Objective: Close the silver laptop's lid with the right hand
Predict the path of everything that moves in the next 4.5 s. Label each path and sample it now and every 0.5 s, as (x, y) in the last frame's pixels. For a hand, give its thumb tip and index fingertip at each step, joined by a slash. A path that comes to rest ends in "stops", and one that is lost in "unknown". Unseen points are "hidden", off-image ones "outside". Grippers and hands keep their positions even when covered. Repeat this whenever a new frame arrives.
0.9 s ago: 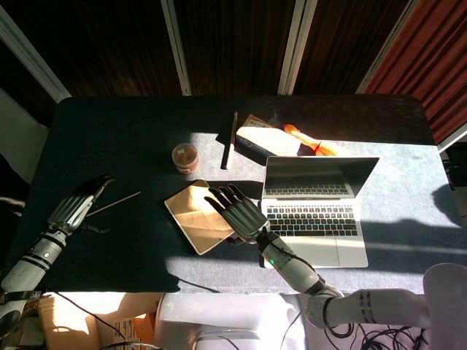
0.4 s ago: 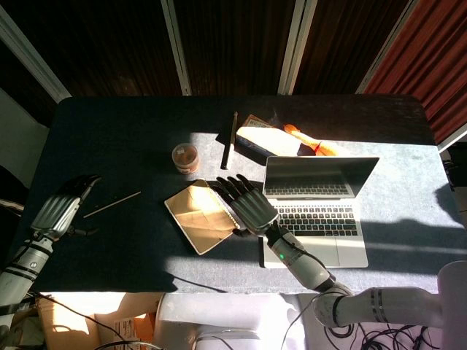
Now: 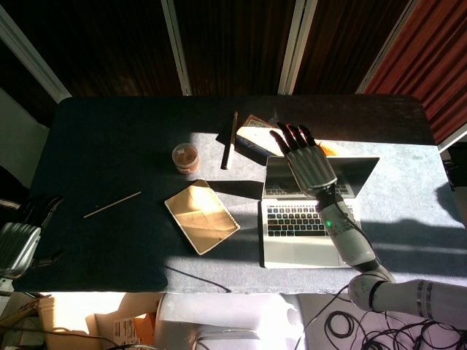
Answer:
silver laptop: (315, 211) (315, 211) (315, 216) (314, 226) (314, 238) (317, 238) (314, 239) stops
left robot hand: (63, 252)/(63, 198) (61, 270)/(64, 218) (62, 272)/(66, 221) (65, 274)/(70, 222) (63, 277)/(69, 225) (61, 279)/(65, 226) (55, 283)/(61, 230) (58, 286)/(65, 234) (61, 285)/(64, 233) (63, 287)/(61, 236)
right robot hand: (282, 185)/(270, 131) (321, 186)/(319, 139) (334, 190)/(332, 158) (338, 209)/(331, 178) (339, 240)/(322, 203) (342, 266)/(317, 223) (343, 286)/(315, 245) (343, 288)/(316, 248) (351, 279)/(333, 237) (388, 271)/(393, 224)

